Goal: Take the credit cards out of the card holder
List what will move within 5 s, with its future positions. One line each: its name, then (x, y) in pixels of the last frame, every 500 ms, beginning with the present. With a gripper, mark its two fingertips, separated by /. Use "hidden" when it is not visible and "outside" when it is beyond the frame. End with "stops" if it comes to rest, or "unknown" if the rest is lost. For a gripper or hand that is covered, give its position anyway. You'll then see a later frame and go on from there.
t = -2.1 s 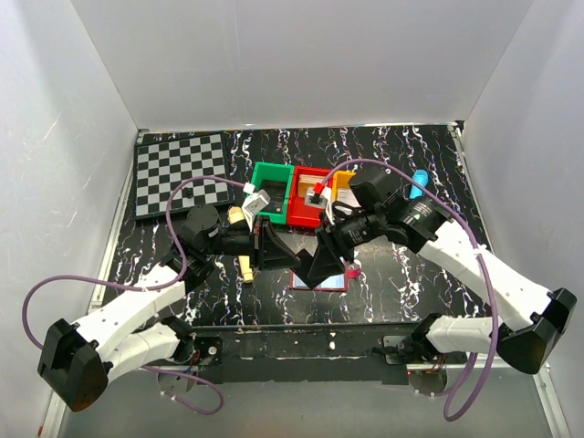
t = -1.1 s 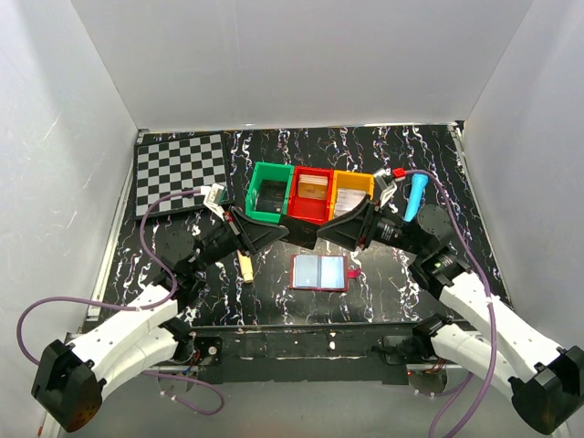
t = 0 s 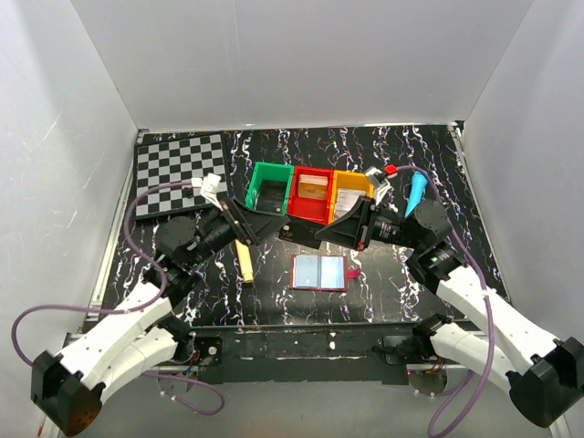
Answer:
black credit card: (301, 232) (306, 246) (310, 265) (310, 268) (309, 267) (309, 267) (309, 265) (295, 241) (278, 216) (273, 208) (268, 202)
robot's left gripper: (276, 213)/(286, 215) (283, 180)/(289, 197) (313, 246)/(314, 253) (310, 249)/(311, 258) (309, 255)/(310, 260) (310, 254)/(310, 258) (310, 258)/(310, 258) (302, 242)/(302, 242) (278, 211)/(278, 211) (266, 196)/(266, 196) (268, 194)/(268, 194)
robot's right gripper: (317, 232)/(317, 232) (326, 260)/(326, 260) (324, 265)/(324, 265) (322, 265)/(322, 265) (322, 264)/(322, 264) (322, 264)/(322, 264) (322, 265)/(322, 262) (333, 263)/(342, 245) (340, 253)/(353, 240) (339, 265)/(351, 252) (335, 267)/(346, 256)

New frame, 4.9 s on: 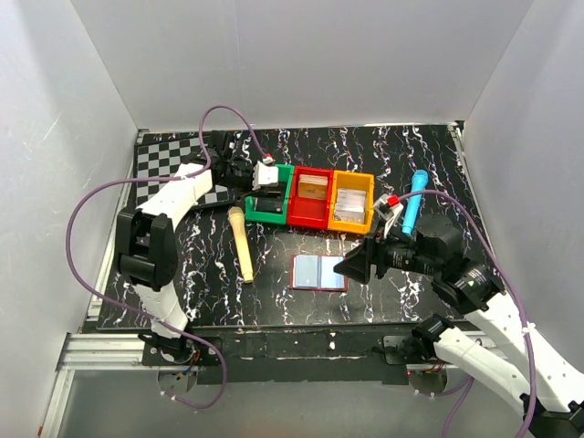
robot's left gripper: (268, 193)/(268, 193) (268, 196)/(268, 196) (270, 205)/(270, 205) (270, 210)/(270, 210) (271, 212)/(271, 212) (272, 215)/(272, 215) (271, 211)/(271, 211) (271, 207)/(271, 207) stops

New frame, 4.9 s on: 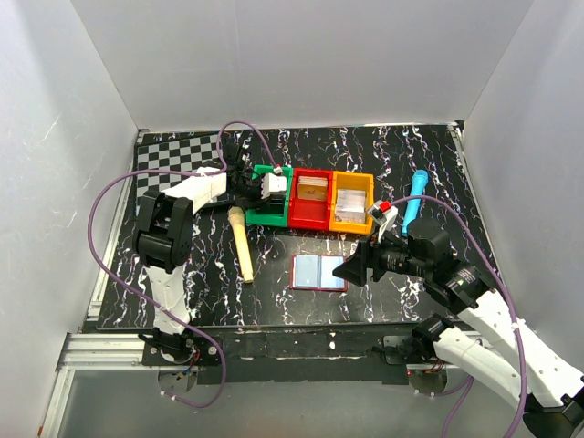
robot's left gripper: (270, 205)/(270, 206) (269, 203)/(269, 205) (270, 198)/(270, 201) (262, 172)/(279, 198) (267, 229)/(291, 229) (267, 252)/(289, 247) (280, 256)/(302, 252) (288, 259)/(310, 255) (299, 266)/(320, 263) (298, 268)/(320, 266) (299, 270)/(320, 268)
robot's right gripper: (334, 270)/(346, 260) (333, 270)/(346, 260) (333, 271)/(346, 260) (333, 269)/(348, 261) (354, 265)/(376, 267) (355, 271)/(370, 274) (355, 272)/(363, 273) (358, 271)/(358, 271) stops

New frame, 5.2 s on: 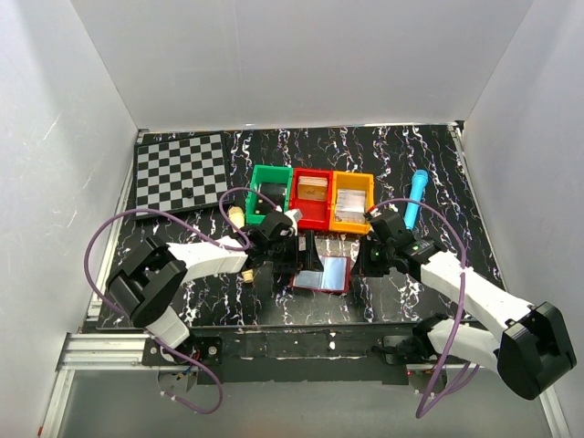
robot's left gripper: (301, 270)/(322, 269) (307, 272)/(327, 272) (314, 272)/(333, 274) (321, 266)/(341, 273) (318, 267)/(340, 276) (298, 270)/(322, 273) (300, 272)/(323, 275) (300, 267)/(323, 271) (300, 272)/(323, 275) (310, 272)/(332, 277) (316, 275)/(337, 282)

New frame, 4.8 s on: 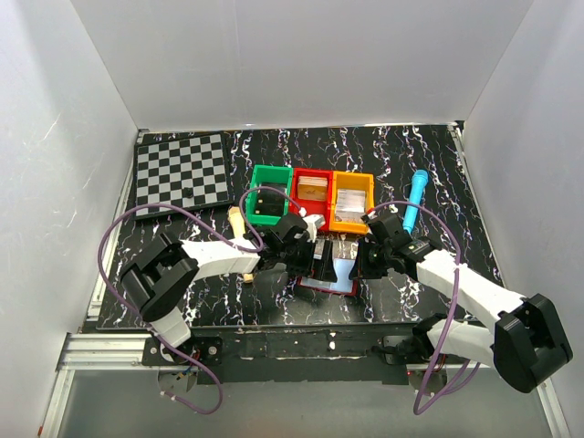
robot's left gripper: (314, 274)/(336, 279) (321, 278)/(342, 286) (330, 279)/(349, 288) (339, 280)/(357, 291) (341, 278)/(360, 291) (306, 273)/(330, 279) (306, 281)/(330, 286) (305, 288)/(328, 293) (306, 286)/(330, 291) (308, 284)/(331, 289) (307, 270)/(331, 274)

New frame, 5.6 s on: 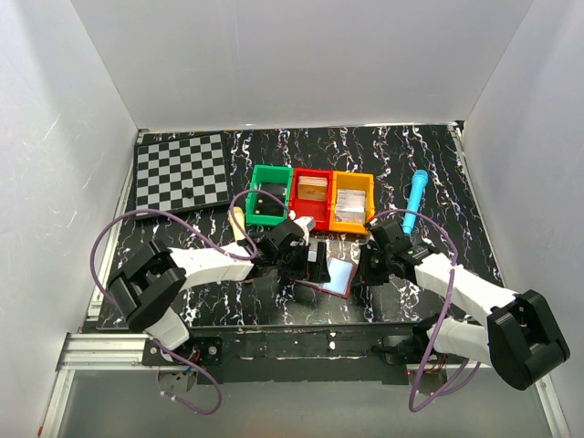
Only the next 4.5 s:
red card holder: (326, 275) (328, 275) (329, 277) (331, 278) (337, 279) stops
robot's left gripper: (304, 274)/(329, 279) (316, 273)/(339, 280) (334, 281)/(353, 291) (340, 288)/(358, 300) (359, 288)/(375, 301) (347, 272)/(363, 288) (316, 267)/(336, 274) (319, 268)/(325, 269) (315, 272)/(316, 272) (317, 275)/(318, 275)
robot's right gripper: (354, 282)/(354, 282) (354, 283)/(354, 283) (353, 283)/(353, 283) (351, 280)/(365, 282) (360, 278)/(376, 281) (361, 277)/(378, 281) (357, 266)/(371, 268) (342, 270)/(343, 270) (335, 276)/(341, 277) (332, 276)/(341, 278)

